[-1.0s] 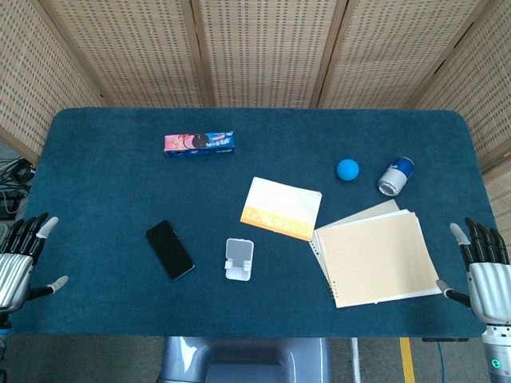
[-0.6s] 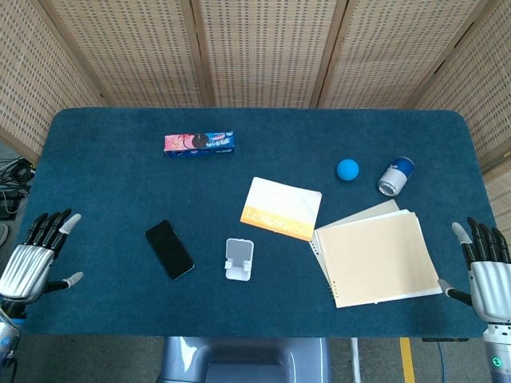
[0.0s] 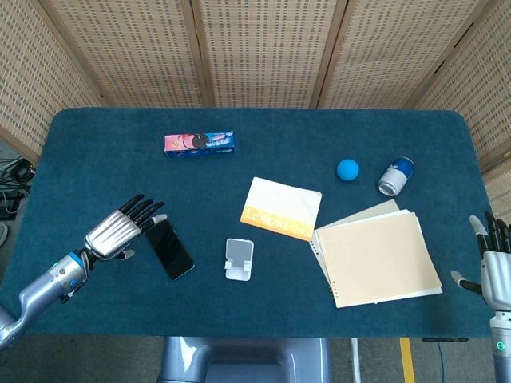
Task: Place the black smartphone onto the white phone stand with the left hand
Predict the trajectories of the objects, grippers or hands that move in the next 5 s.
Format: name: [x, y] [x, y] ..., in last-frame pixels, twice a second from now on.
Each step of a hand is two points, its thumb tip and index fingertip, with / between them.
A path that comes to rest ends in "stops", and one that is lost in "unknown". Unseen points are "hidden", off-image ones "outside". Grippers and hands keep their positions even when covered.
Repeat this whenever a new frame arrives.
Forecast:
black smartphone: [169, 250] [169, 250] [169, 250] [169, 250] [168, 251] [171, 229] [205, 215] [233, 231] [243, 238] [242, 241] [239, 243]
left robot hand: [133, 252]/[166, 216] [148, 257]/[182, 235] [154, 265]/[188, 246] [158, 268]/[191, 250] [160, 270]/[191, 251] [162, 247]/[193, 235] [192, 230]/[223, 229] [217, 240]/[249, 244] [225, 243]/[258, 251] [224, 246]/[257, 253] [222, 249]/[254, 254]
right robot hand: [452, 272]/[471, 217] [454, 272]/[473, 217] [457, 272]/[477, 217] [459, 272]/[479, 217] [458, 273]/[478, 218] [458, 274]/[479, 218] [460, 275]/[482, 219] stops

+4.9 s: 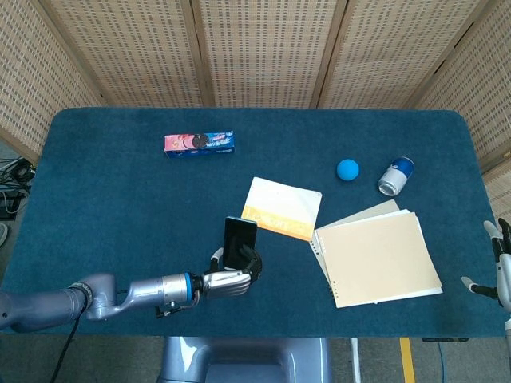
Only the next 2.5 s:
left robot hand: [222, 249]/[255, 255] [220, 247]/[253, 253] [220, 249]/[253, 255] [220, 250]/[274, 278] [165, 251]/[190, 232] [121, 252]/[122, 195]

